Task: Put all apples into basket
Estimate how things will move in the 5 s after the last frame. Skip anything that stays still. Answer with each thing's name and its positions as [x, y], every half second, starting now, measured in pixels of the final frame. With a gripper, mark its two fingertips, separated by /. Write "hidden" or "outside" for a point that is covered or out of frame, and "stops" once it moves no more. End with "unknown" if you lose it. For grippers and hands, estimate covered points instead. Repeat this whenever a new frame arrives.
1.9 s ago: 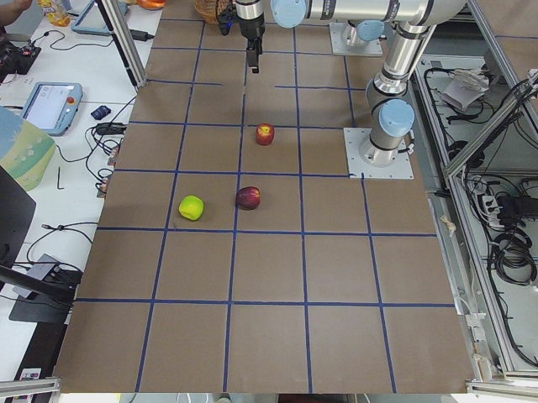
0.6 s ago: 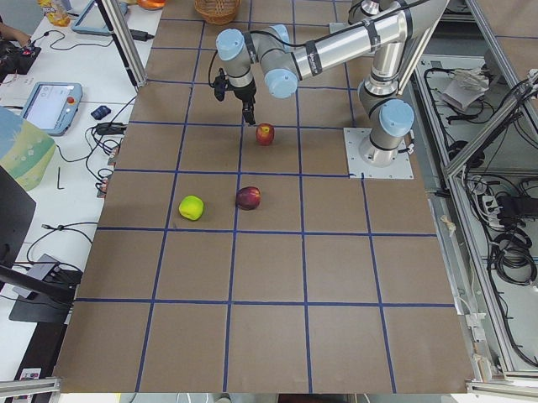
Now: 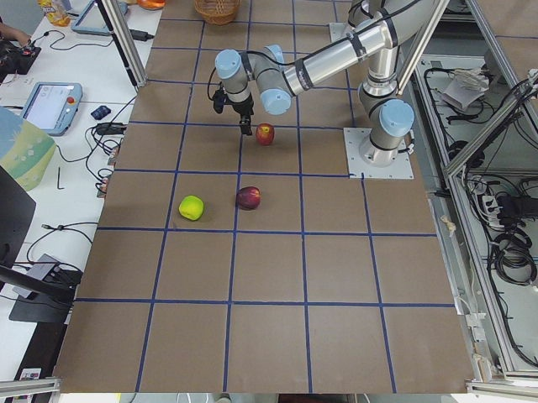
red-yellow apple: [265, 134] [265, 134] [265, 127] [265, 99] [265, 72] stops
robot's left gripper: [250, 135]/[252, 116] [260, 143]/[260, 125] [265, 143]/[265, 128] [260, 122]/[259, 107] [264, 80]/[262, 67] [271, 77]/[268, 64] [257, 71]/[253, 54] [242, 105]/[242, 88] [246, 163]/[249, 144] [248, 195]/[251, 174] [247, 205]/[250, 183]
robot's right gripper: outside outside outside outside outside outside outside outside [263, 31]/[265, 19] [270, 63]/[272, 52] [269, 75]/[272, 64]

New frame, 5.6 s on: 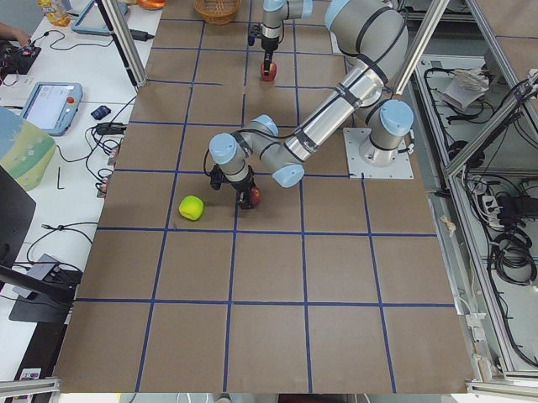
red-yellow apple: [268, 71] [250, 46] [234, 11] hidden hidden hidden hidden hidden hidden hidden hidden
dark red apple: [248, 198] [244, 181] [240, 129] [244, 101] [252, 85] [256, 76] stops
robot's left gripper: [251, 208]/[253, 187] [247, 191]/[251, 173] [239, 136]/[244, 120] [248, 86]/[250, 73] [258, 75]/[257, 62] [251, 73]/[249, 58] [228, 82]/[229, 67] [208, 132]/[214, 116] [194, 184]/[203, 165] [187, 208]/[198, 189] [178, 217]/[190, 197]
robot's right gripper: [267, 76]/[269, 67] [248, 52]/[250, 43] [229, 9]/[231, 0] outside outside outside outside outside [244, 52]/[245, 41] [258, 75]/[258, 63] [261, 81]/[259, 69]

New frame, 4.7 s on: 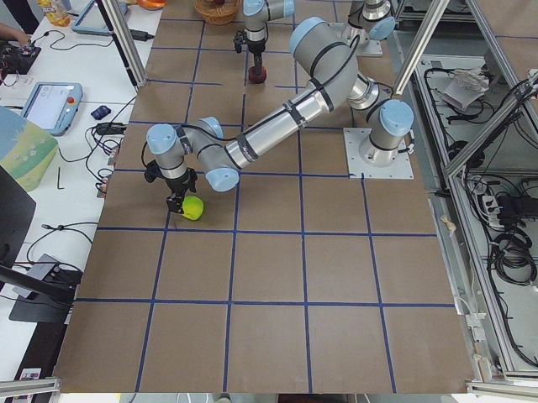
green apple: [191, 207] [191, 207] [194, 194] [206, 146] [218, 98] [232, 80] [248, 72] stops
robot's left gripper: [182, 213]/[193, 194] [181, 219]/[192, 199] [189, 212]/[197, 196] [195, 166]/[200, 151] [213, 111]/[214, 98] [233, 76]/[231, 65] [250, 78]/[247, 67] [247, 73]/[244, 58] [235, 80]/[236, 63] [240, 74]/[244, 57] [239, 75]/[243, 58]
robot's right gripper: [260, 78]/[259, 66] [261, 81]/[259, 70] [261, 82]/[259, 72] [250, 69]/[250, 60] [226, 21]/[228, 12] [217, 1]/outside outside outside [225, 18]/[223, 9] [237, 57]/[238, 46] [246, 76]/[246, 64]

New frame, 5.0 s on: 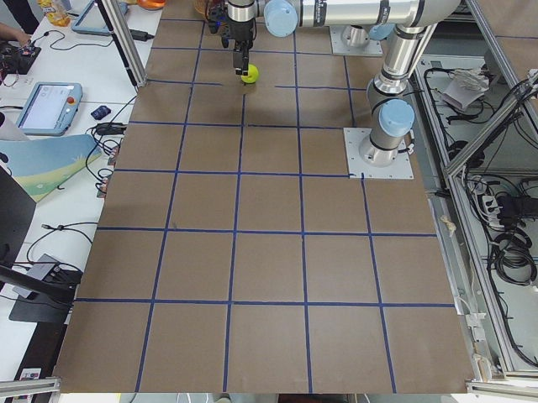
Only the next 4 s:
green apple: [249, 73] [243, 64] [238, 55] hidden hidden hidden [215, 1] stops
robot's right gripper: [246, 76]/[246, 64] [250, 79]/[249, 67] [236, 58]/[235, 48] [220, 14]/[221, 5] outside outside outside outside outside

